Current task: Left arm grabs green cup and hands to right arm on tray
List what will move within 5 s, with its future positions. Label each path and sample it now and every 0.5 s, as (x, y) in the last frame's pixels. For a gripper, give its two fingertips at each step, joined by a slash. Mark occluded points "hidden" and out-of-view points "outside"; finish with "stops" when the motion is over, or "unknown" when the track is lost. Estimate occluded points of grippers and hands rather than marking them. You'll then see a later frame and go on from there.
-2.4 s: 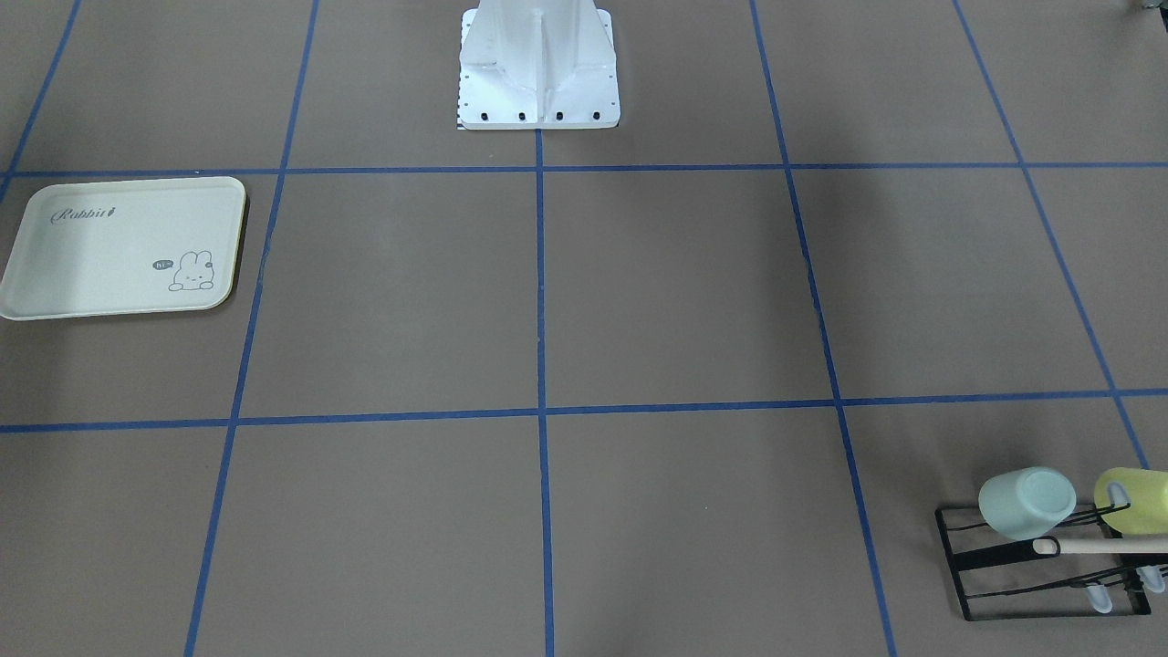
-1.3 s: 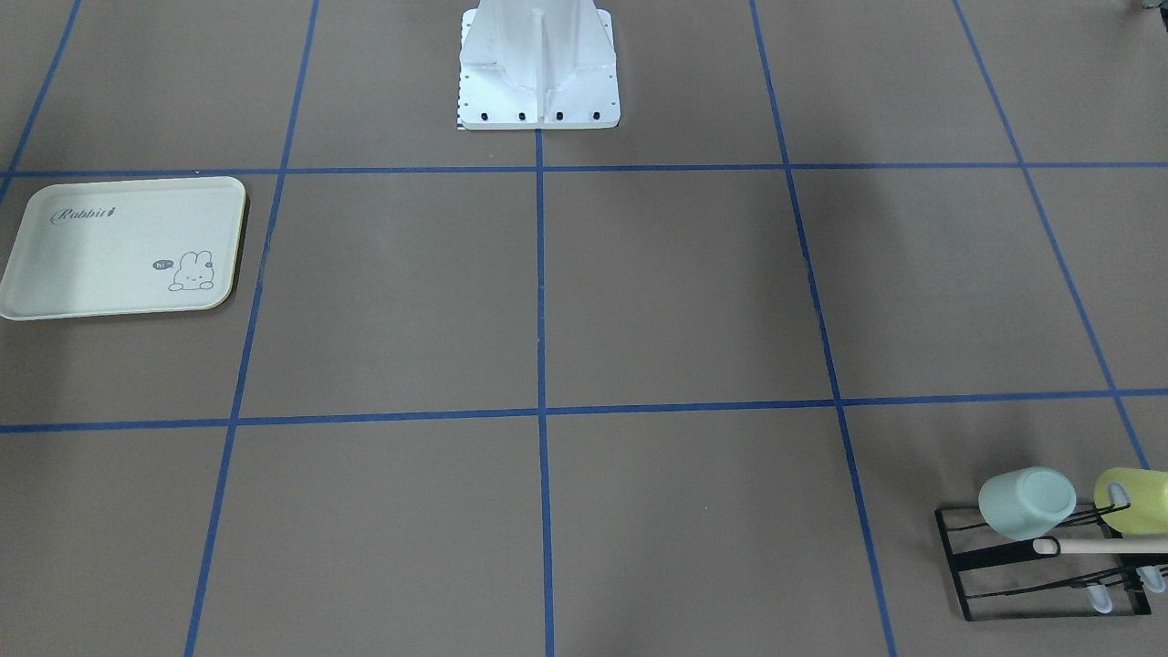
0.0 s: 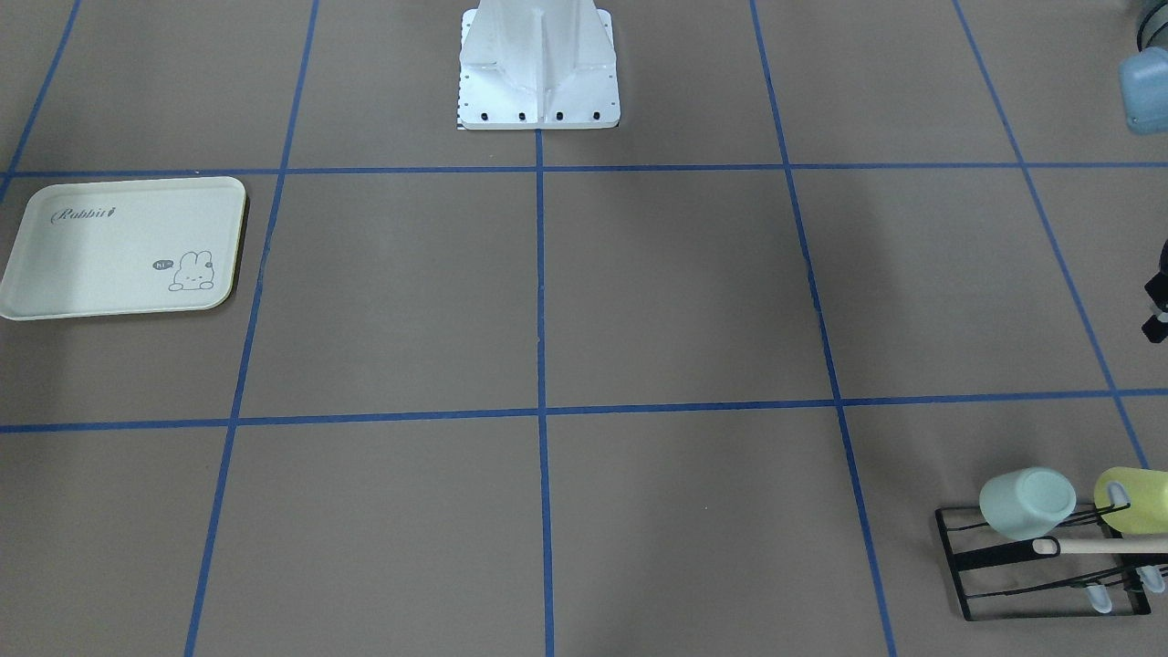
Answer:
robot's left gripper: outside/(1146, 349) (1158, 397)/(1080, 405) (1100, 417)/(1026, 435) (1093, 447)/(1015, 469) (1112, 470)/(1029, 494) (1077, 473)/(997, 495) (1061, 471)/(982, 491) (1076, 474)/(993, 494) (1081, 476)/(997, 495) stops

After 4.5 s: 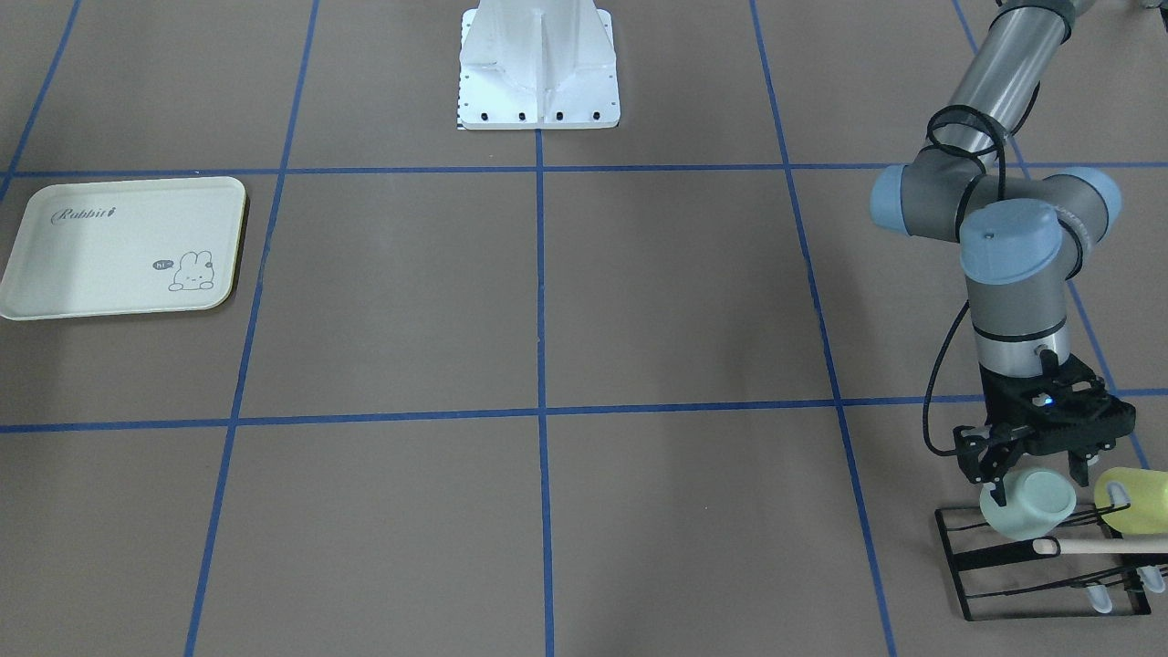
pale green cup: (1027, 502) (1033, 503) (1039, 504) (1052, 512) (1040, 510) (1049, 501) (1064, 490) (1072, 475) (1042, 452) (908, 434) (843, 412)
robot's left gripper: (1078, 479)/(1003, 497) (1080, 480)/(1006, 498) (1077, 484)/(1012, 500) (1085, 492)/(1025, 507) (1083, 494)/(1023, 507) (1074, 479)/(1014, 490) (1108, 478)/(1047, 490) (1123, 444)/(1059, 456) (1102, 425)/(1043, 440) (947, 405)/(908, 425) (817, 370)/(786, 389)

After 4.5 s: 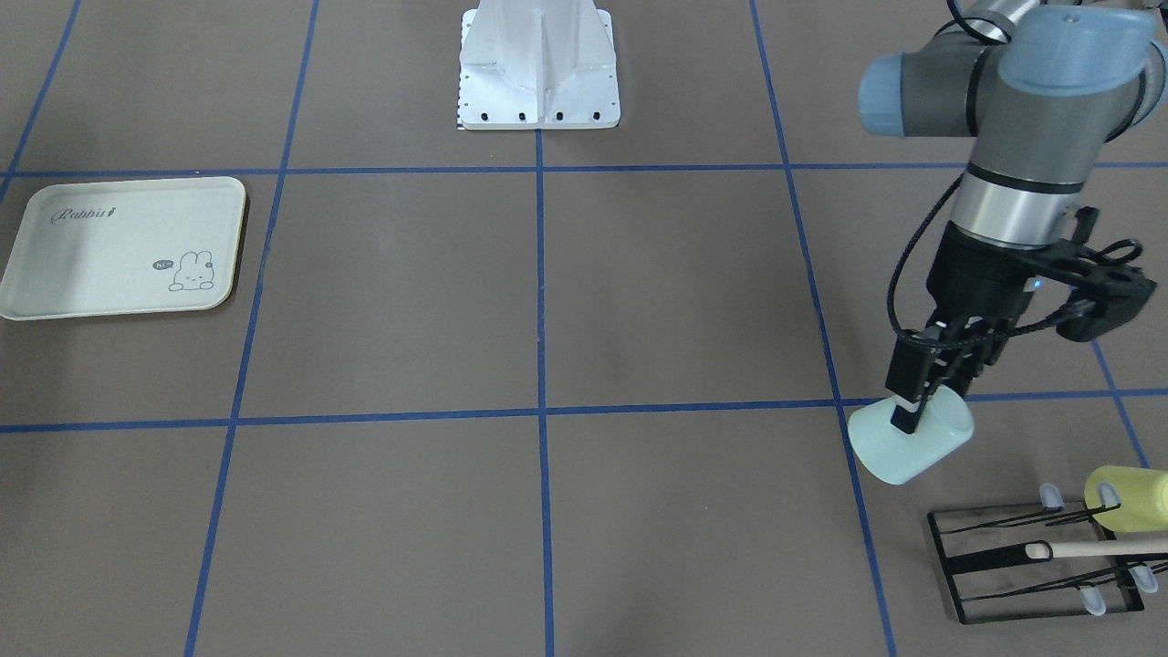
pale green cup: (909, 434) (844, 412) (779, 390) (722, 370) (673, 354) (615, 316) (557, 270) (526, 196) (509, 150) (499, 115) (493, 99)
robot's left gripper: (950, 406)/(910, 426) (818, 370)/(786, 389) (780, 352)/(751, 371) (730, 339)/(703, 356) (693, 323)/(667, 340) (643, 296)/(621, 310) (583, 246)/(567, 257) (551, 176)/(538, 183) (536, 118)/(521, 130) (524, 89)/(514, 105) (522, 82)/(513, 98)
robot's right gripper: outside outside outside (73, 334)/(25, 350) (228, 303)/(196, 324) (305, 235)/(285, 272) (343, 159)/(334, 218) (374, 103)/(379, 175) (378, 71)/(387, 152) (379, 46)/(392, 133) (379, 26)/(397, 118)

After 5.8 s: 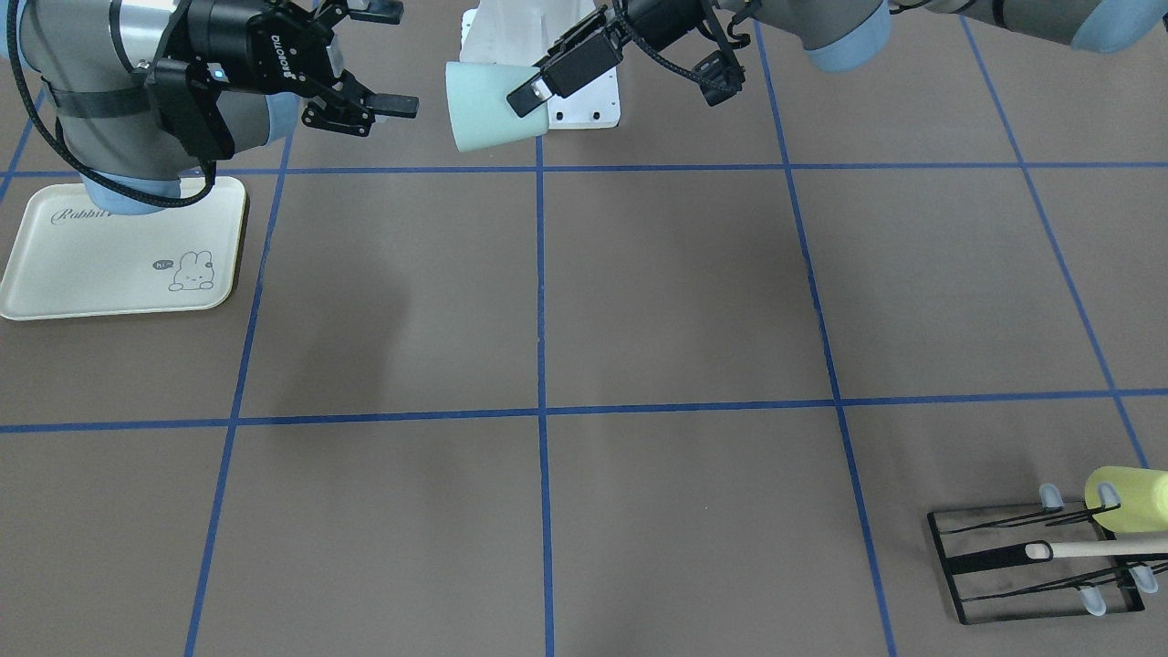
pale green cup: (495, 106) (491, 118) (480, 118) (466, 111) (455, 106) (452, 106) (449, 106) (450, 106) (450, 107) (447, 112) (433, 126)
robot's left gripper: (523, 93)/(516, 109) (519, 107)/(512, 124) (513, 104)/(505, 122) (499, 97)/(491, 115) (481, 93)/(472, 112) (478, 93)/(468, 112) (478, 92)/(468, 111) (477, 91)/(468, 109) (477, 91)/(468, 109) (488, 85)/(475, 107) (489, 84)/(475, 105)
robot's right gripper: (404, 18)/(419, 106) (410, 18)/(424, 105) (411, 20)/(425, 106) (411, 22)/(425, 108) (411, 25)/(425, 109) (416, 32)/(428, 108) (423, 51)/(431, 102) (428, 63)/(432, 97) (431, 77)/(433, 86) stops

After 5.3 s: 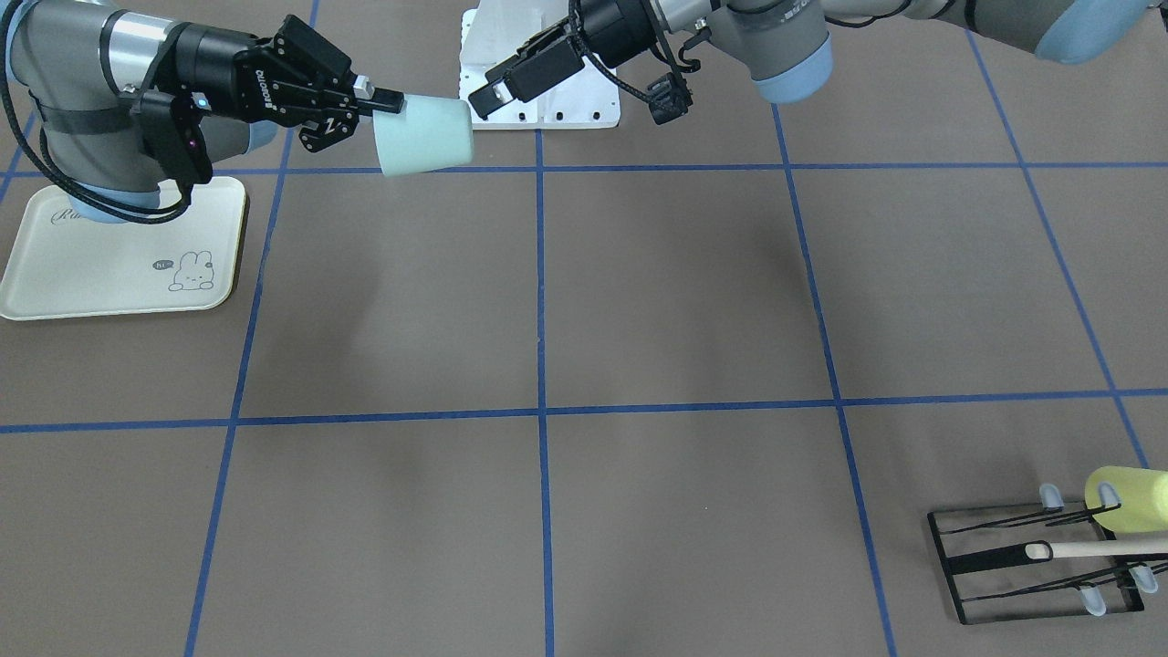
pale green cup: (423, 135) (320, 231) (217, 327) (133, 405) hidden hidden hidden hidden (32, 252) (75, 243) (91, 236)
robot's left gripper: (490, 86)/(476, 107) (498, 106)/(479, 118) (532, 157)/(497, 137) (607, 218)/(564, 187) (680, 264)/(629, 237) (769, 271)/(718, 248) (882, 291)/(823, 273) (923, 287)/(860, 272) stops
robot's right gripper: (404, 107)/(404, 110) (333, 205)/(333, 208) (240, 320)/(238, 322) (106, 386)/(104, 388) outside outside outside (22, 250)/(19, 251) (59, 236)/(56, 237) (108, 228)/(105, 229) (128, 226)/(125, 227)

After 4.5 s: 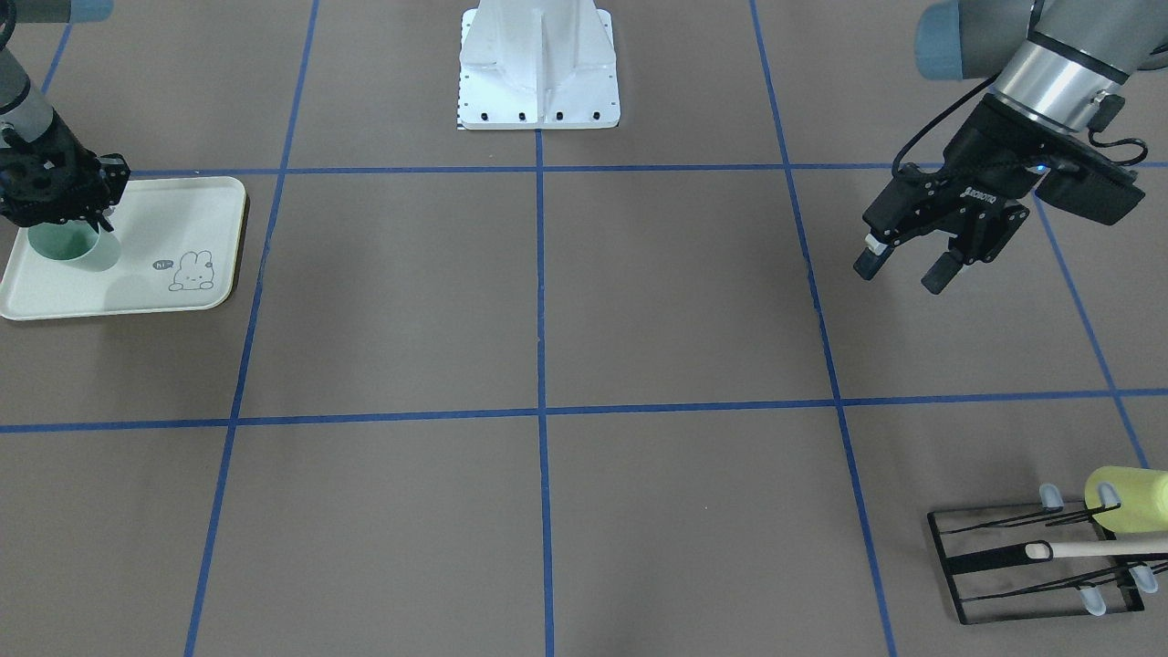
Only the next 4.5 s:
pale green cup: (75, 243) (90, 236) (105, 232) (119, 228) stops
robot's left gripper: (927, 288)/(865, 274) (928, 288)/(867, 275) (928, 288)/(867, 276) (927, 290)/(865, 277) (926, 290)/(865, 278) (963, 295)/(899, 285) (1112, 296)/(1029, 287) outside/(1131, 250) outside outside
robot's right gripper: (108, 228)/(105, 229) (127, 226)/(124, 227) (136, 226)/(132, 228) (152, 215)/(116, 232) (149, 186)/(78, 215) (111, 196)/(30, 220) outside outside outside outside

